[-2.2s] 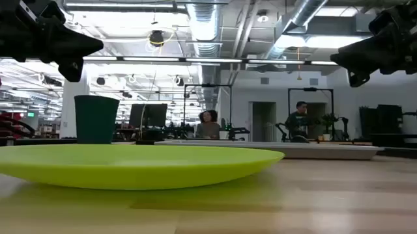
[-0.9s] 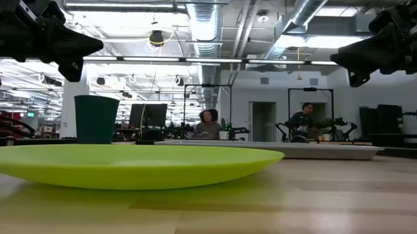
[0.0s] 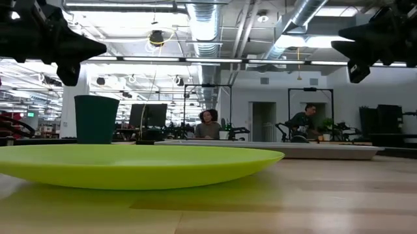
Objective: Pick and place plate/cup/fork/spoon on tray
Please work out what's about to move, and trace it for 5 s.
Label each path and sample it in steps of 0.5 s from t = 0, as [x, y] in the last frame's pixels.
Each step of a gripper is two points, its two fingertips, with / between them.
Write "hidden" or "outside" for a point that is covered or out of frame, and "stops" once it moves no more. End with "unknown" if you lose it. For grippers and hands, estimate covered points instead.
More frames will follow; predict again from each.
robot's left gripper: [106, 48]/[106, 48] [107, 44]/[107, 41] [102, 8]/[101, 1] outside outside outside [134, 0]/outside [133, 2]/outside [132, 4]/outside [132, 9]/outside [132, 9]/outside
robot's right gripper: [339, 35]/[330, 46] outside/[330, 13] outside outside outside outside outside outside outside outside [341, 70]/[341, 70]

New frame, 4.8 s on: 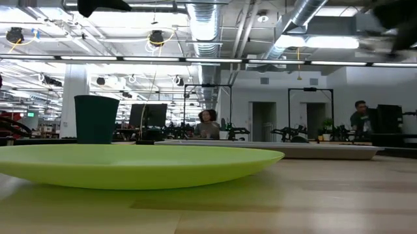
spoon with orange handle: [396, 58] [338, 93] [313, 122] [310, 136] hidden hidden [278, 145] stops
robot's left gripper: [132, 9]/outside [132, 9]/outside [132, 10]/outside [132, 10]/outside [132, 10]/outside [131, 10]/outside [131, 11]/outside [129, 14]/[134, 0] stops
robot's right gripper: [382, 58]/[382, 58] [312, 82]/[313, 82] [301, 120]/[302, 120] [304, 139]/[305, 140] [303, 139]/[308, 143] [285, 130]/[289, 133] [268, 138]/[274, 140] [270, 129]/[272, 130] [269, 142]/[269, 143] [269, 140]/[268, 142] [267, 139]/[266, 141]

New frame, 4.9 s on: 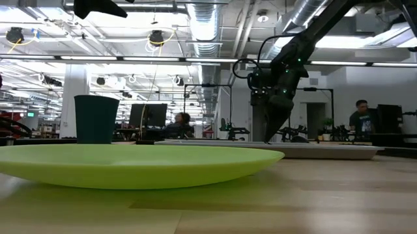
spoon with orange handle: [278, 145] [278, 145] [278, 145] [278, 145] [276, 145] [272, 144] [280, 143] [301, 138] [306, 142] [309, 145] [309, 146]
robot's right gripper: [266, 139]/[265, 141] [267, 139]/[265, 141] [266, 140]/[265, 142] [267, 141]/[265, 143] [268, 150]/[266, 151] [266, 148]/[266, 148] [272, 148]/[272, 148] [289, 128]/[289, 129] [299, 144]/[300, 145] stops

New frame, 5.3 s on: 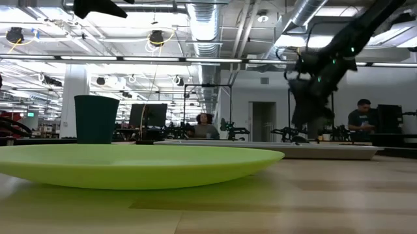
fork with peach handle: hidden hidden hidden hidden hidden hidden hidden hidden [382, 105] [359, 114] [321, 129]
robot's right gripper: [290, 123]/[295, 127] [300, 88]/[305, 98] [369, 137]/[379, 144] outside outside outside outside outside outside [323, 114]/[323, 114] [295, 120]/[295, 120]

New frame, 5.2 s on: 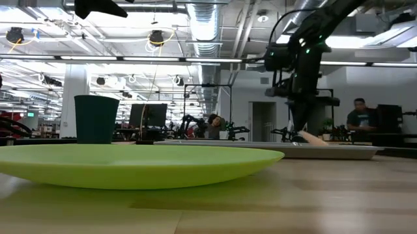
fork with peach handle: [306, 135] [295, 142] hidden hidden hidden hidden hidden hidden hidden hidden hidden
robot's left gripper: [128, 16]/[133, 3] [127, 17]/[132, 4] [127, 18]/[132, 5] [126, 19]/[131, 6] [126, 19]/[131, 7] [125, 19]/[132, 8] [125, 20]/[131, 8] [124, 21]/[130, 10] [124, 21]/[130, 10] [124, 21]/[130, 10] [119, 27]/[126, 16]
robot's right gripper: [296, 131]/[297, 131] [289, 141]/[289, 141] [289, 145]/[292, 145] [276, 144]/[286, 145] [262, 139]/[265, 140] [259, 137]/[260, 137] [260, 145]/[261, 145] [264, 145]/[264, 145] [268, 146]/[269, 146] [262, 131]/[264, 131] [285, 94]/[290, 104]

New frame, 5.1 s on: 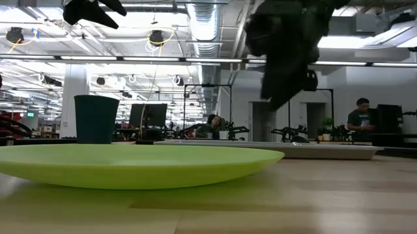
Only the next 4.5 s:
lime green plate: [130, 166] [130, 166] [129, 175] [180, 125] [219, 120] [218, 138] [218, 142] stops
robot's left gripper: [119, 28]/[126, 16] [119, 28]/[125, 15] [119, 27]/[125, 16] [119, 28]/[125, 16] [119, 28]/[126, 16] [119, 28]/[126, 16] [119, 28]/[126, 17] [115, 33]/[123, 23] [115, 41]/[123, 33] [110, 34]/[118, 24]
robot's right gripper: [266, 97]/[274, 109] [240, 153]/[258, 165] [242, 153]/[243, 154] [230, 87]/[230, 87] [249, 100]/[249, 100] [251, 132]/[251, 132] [253, 139]/[256, 142] [253, 121]/[260, 128] [220, 66]/[224, 78] [138, 26]/[141, 38]

